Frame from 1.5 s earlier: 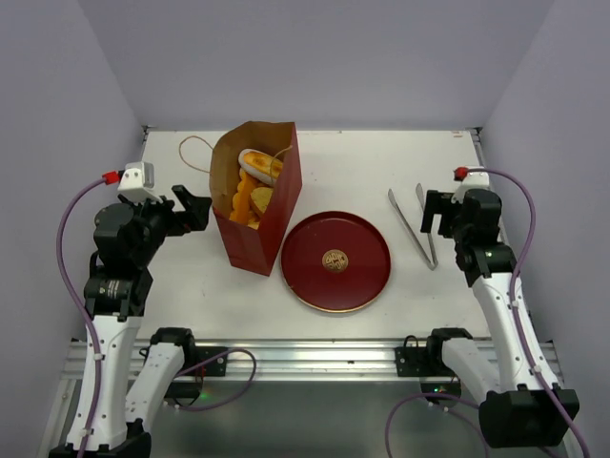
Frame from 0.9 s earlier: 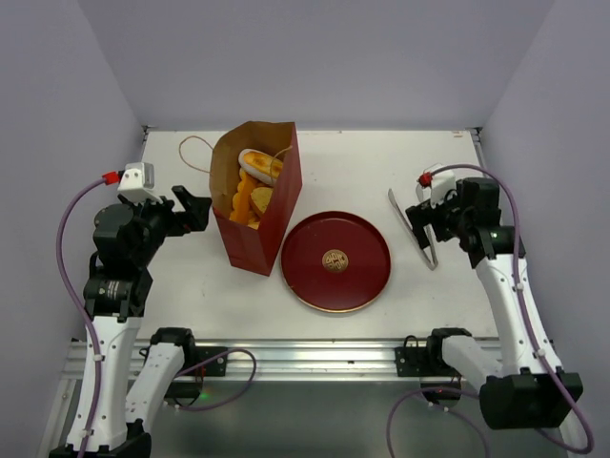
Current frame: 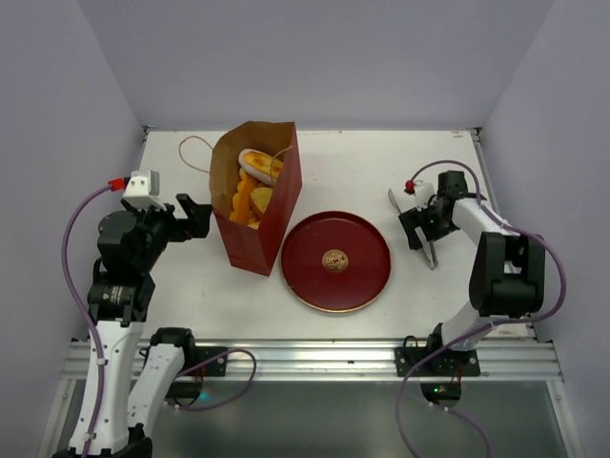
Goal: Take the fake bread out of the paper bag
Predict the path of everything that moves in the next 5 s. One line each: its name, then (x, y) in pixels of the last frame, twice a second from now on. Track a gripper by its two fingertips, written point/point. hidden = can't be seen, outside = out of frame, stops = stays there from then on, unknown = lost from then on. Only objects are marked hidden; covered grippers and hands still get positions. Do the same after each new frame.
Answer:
red paper bag: (256, 197) (256, 197) (256, 197) (256, 197) (256, 197) (256, 197) (256, 197) (254, 193) (246, 187) (237, 184) (244, 181)
metal tongs: (417, 227) (419, 225) (421, 223) (418, 209) (406, 205) (397, 208) (394, 208) (394, 208) (392, 209) (388, 212) (387, 211)
oval orange and white bread: (262, 167) (262, 167) (262, 167) (262, 167) (262, 167) (262, 167) (262, 167) (265, 165) (261, 162) (247, 161) (260, 167)
twisted bread stick: (243, 198) (243, 198) (243, 198) (243, 198) (243, 198) (243, 198) (243, 198) (239, 193) (231, 188) (222, 186) (228, 176)
yellow bread slice: (263, 201) (263, 201) (263, 201) (263, 201) (263, 201) (263, 201) (263, 201) (260, 200) (254, 196) (246, 191) (247, 193)
long ridged bread loaf: (252, 218) (252, 218) (252, 218) (252, 218) (252, 218) (252, 218) (252, 218) (247, 214) (239, 207) (232, 198) (230, 194)
robot's left gripper: (175, 205)/(210, 205) (174, 205)/(210, 205) (174, 205)/(210, 205) (171, 187)/(207, 188) (175, 167)/(211, 167) (192, 167)/(221, 165) (202, 177)/(222, 175) (220, 173)/(220, 173) (205, 140)/(205, 140) (213, 155)/(213, 155) (215, 149)/(215, 149)
robot's right gripper: (411, 247)/(435, 234) (409, 238)/(431, 227) (419, 231)/(422, 230) (415, 220)/(420, 217) (401, 211)/(411, 207) (394, 216)/(402, 212) (392, 217)/(399, 213) (391, 217)/(398, 213) (390, 218)/(398, 214) (388, 223)/(394, 218) (387, 220)/(392, 214)

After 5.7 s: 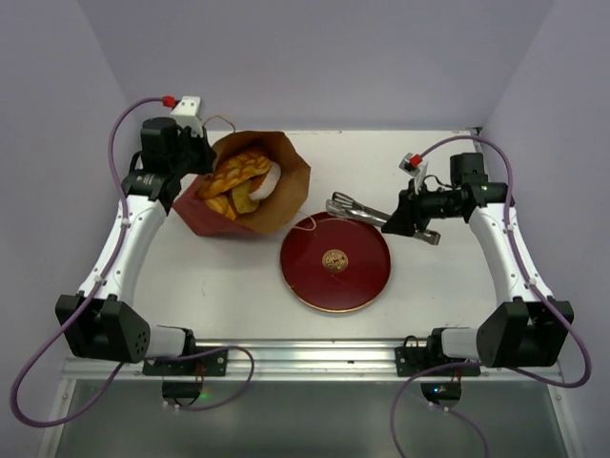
red paper bag: (245, 185) (249, 195) (247, 205) (247, 206) (247, 206) (248, 207) (249, 207) (248, 208) (247, 209) (248, 208) (248, 204)
metal tongs: (381, 219) (345, 231) (315, 223) (295, 224) (294, 225) (293, 225) (293, 226) (293, 227) (294, 228) (311, 238) (336, 238)
oval orange and white bread: (264, 180) (268, 194) (267, 204) (267, 205) (268, 206) (268, 208) (269, 209) (269, 209) (269, 210) (269, 226) (286, 226)
twisted bread stick: (234, 177) (242, 185) (248, 191) (248, 191) (248, 191) (248, 191) (248, 191) (248, 192) (250, 194) (252, 200) (251, 201)
yellow bread slice: (244, 198) (245, 203) (243, 208) (243, 208) (244, 209) (244, 210) (244, 211) (243, 212) (242, 214) (243, 219) (244, 219)
long ridged bread loaf: (228, 192) (230, 199) stops
robot's left gripper: (215, 153)/(215, 153) (225, 178)/(225, 178) (229, 184)/(229, 184) (230, 185)/(230, 185) (231, 186)/(231, 186) (232, 187)/(232, 187) (233, 187)/(233, 187) (232, 188)/(232, 188) (230, 186)/(230, 186) (228, 180)/(228, 180) (226, 174)/(226, 174)
robot's right gripper: (381, 229)/(386, 222) (358, 234)/(361, 221) (325, 241)/(326, 223) (313, 233)/(310, 216) (309, 228)/(306, 211) (306, 232)/(302, 214) (305, 232)/(300, 215) (303, 223)/(301, 216) (304, 228)/(303, 221) (319, 241)/(318, 233) (344, 241)/(344, 233)

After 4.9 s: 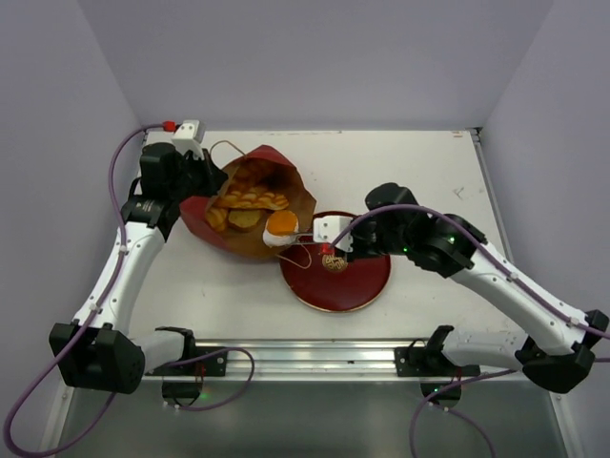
metal tongs: (331, 239) (374, 232) (379, 256) (378, 263) (378, 276) (373, 267) (347, 244) (283, 221) (268, 215) stops
oval orange and white bread: (281, 228) (328, 209) (344, 239) (342, 243) (344, 255) (343, 260) stops
robot's left gripper: (227, 175)/(227, 175) (220, 171)/(220, 171) (214, 170)/(214, 170) (212, 171)/(212, 171) (214, 174)/(214, 174) (214, 175)/(214, 175) (217, 180)/(217, 180) (220, 181)/(220, 181) stops
robot's right gripper: (342, 242)/(342, 233) (391, 241)/(393, 232) (394, 262)/(395, 254) (391, 270)/(390, 261) (395, 287)/(393, 269) (391, 287)/(389, 268) (352, 241)/(351, 222) (288, 231)/(289, 214) (280, 226)/(281, 209) stops

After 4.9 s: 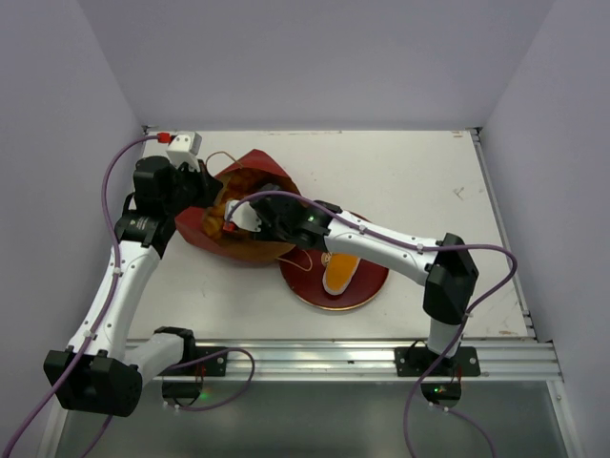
red paper bag: (243, 207) (243, 207) (243, 207) (243, 207) (241, 210) (240, 208) (235, 205) (226, 199) (223, 200) stops
metal tongs: (268, 214) (268, 215) (267, 217) (269, 217) (284, 220) (311, 233) (344, 238) (365, 246) (366, 242) (361, 231) (357, 233)
twisted bread stick: (243, 207) (243, 207) (243, 207) (244, 208) (247, 211) (266, 223) (294, 225) (323, 241) (327, 245) (318, 239) (316, 242)
yellow bread slice: (236, 223) (236, 223) (236, 223) (236, 223) (235, 220) (236, 212) (231, 215) (224, 212) stops
long ridged bread loaf: (223, 207) (223, 207) (223, 207) (223, 207) (222, 209) (220, 206) (214, 204) (209, 200) stops
robot's left gripper: (222, 183)/(222, 183) (221, 183)/(221, 183) (221, 183)/(221, 183) (220, 184)/(220, 184) (217, 185)/(217, 185) (213, 180)/(213, 180) (203, 173)/(203, 173) (191, 171)/(191, 171) stops
robot's right gripper: (278, 226)/(280, 210) (279, 228)/(281, 212) (280, 231)/(281, 216) (284, 223)/(284, 219) (298, 226)/(299, 221) (324, 234)/(324, 229) (365, 238)/(365, 233) (392, 254)/(392, 249) (381, 245)/(379, 241) (368, 229)/(366, 225) (364, 232)/(362, 228)

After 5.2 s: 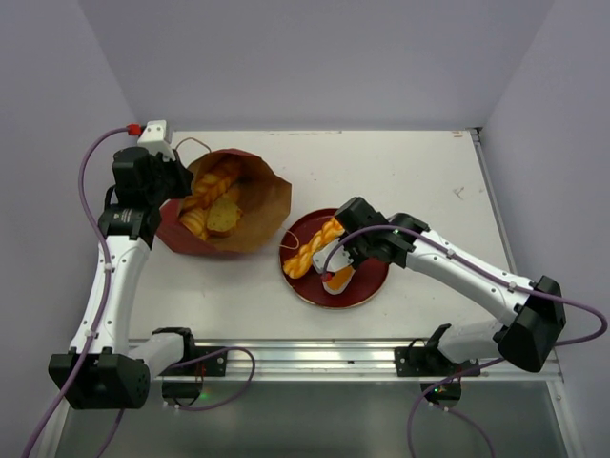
red paper bag: (223, 203) (224, 204) (224, 204) (225, 204) (228, 208) (232, 214) stops
metal tongs: (355, 237) (355, 238) (357, 233) (369, 224) (345, 227) (297, 234) (272, 237) (267, 243) stops
long ridged bread loaf: (209, 201) (210, 202) (211, 202) (212, 202) (213, 206) (214, 213) (213, 218) stops
robot's left gripper: (191, 173)/(191, 173) (192, 174)/(192, 174) (192, 174)/(192, 174) (194, 174)/(194, 174) (200, 180)/(200, 180) (208, 194)/(208, 194) (212, 203)/(212, 203) stops
robot's right gripper: (363, 234)/(360, 230) (366, 239)/(359, 228) (368, 239)/(361, 226) (378, 234)/(374, 220) (370, 213)/(369, 197) (297, 235)/(293, 222) (282, 237)/(279, 225) (277, 244)/(273, 233) stops

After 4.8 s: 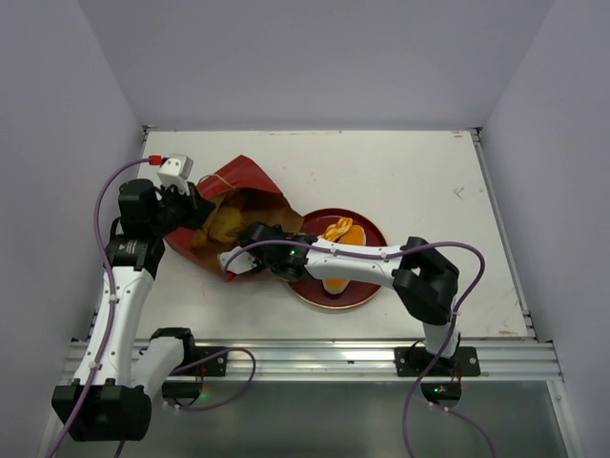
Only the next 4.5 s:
metal tongs: (263, 243) (262, 243) (266, 240) (281, 242) (305, 250) (345, 261) (379, 262) (381, 264) (383, 261) (354, 254)
yellow bread slice: (226, 224) (226, 224) (226, 224) (235, 223) (255, 232) (294, 245) (331, 243) (335, 247) stops
robot's left gripper: (214, 204)/(214, 204) (215, 204)/(215, 204) (213, 204)/(213, 204) (211, 204)/(211, 204) (210, 203)/(210, 203) (205, 194)/(205, 194) stops
robot's right gripper: (274, 241)/(269, 229) (274, 240)/(272, 233) (277, 237)/(275, 231) (293, 243)/(291, 236) (317, 246)/(316, 239) (365, 257)/(364, 249) (393, 268)/(393, 260) (395, 274)/(395, 260) (393, 272)/(393, 257) (373, 256)/(372, 241)

